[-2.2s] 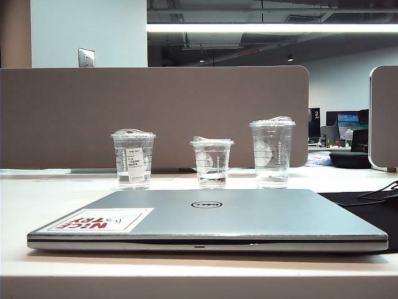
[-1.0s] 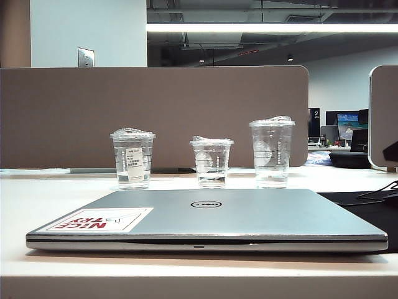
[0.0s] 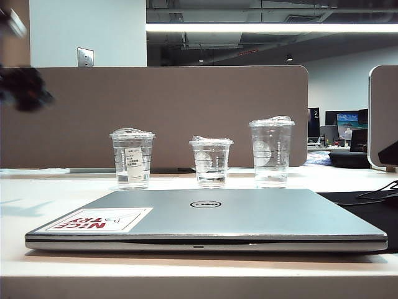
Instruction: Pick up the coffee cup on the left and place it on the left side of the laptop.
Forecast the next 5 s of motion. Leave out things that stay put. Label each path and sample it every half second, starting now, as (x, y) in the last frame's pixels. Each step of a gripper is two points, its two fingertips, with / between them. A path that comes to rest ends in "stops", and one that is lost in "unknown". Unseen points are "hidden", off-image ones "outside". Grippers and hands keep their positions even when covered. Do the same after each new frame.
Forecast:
clear lidded cup with white label: (133, 159) (133, 159) (133, 159) (134, 159) (135, 159) (134, 159) (133, 159) (130, 158) (117, 149) (101, 133) (79, 130)
robot's left gripper: (27, 95)/(57, 99) (74, 164)/(103, 166) (97, 182)/(119, 185) (105, 179)/(126, 185) (122, 174)/(143, 181) (123, 175)/(146, 180) (125, 175)/(148, 181) (129, 175)/(145, 179) (117, 164)/(131, 165) (102, 153)/(117, 155) (72, 141)/(91, 143)

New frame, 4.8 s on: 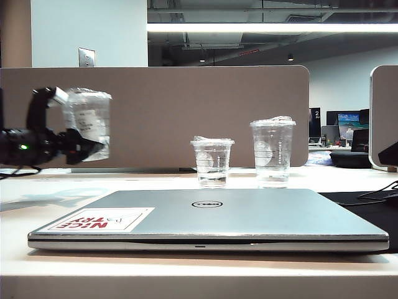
clear lidded cup with white label: (88, 125) (70, 136) (61, 153) (61, 158) (62, 163) (62, 168) stops
robot's left gripper: (86, 142)/(103, 144) (66, 151)/(86, 152) (58, 180)/(77, 181) (56, 184)/(75, 186) (58, 189)/(76, 191) (58, 192)/(78, 194) (33, 199)/(59, 198) outside/(5, 176) outside outside outside

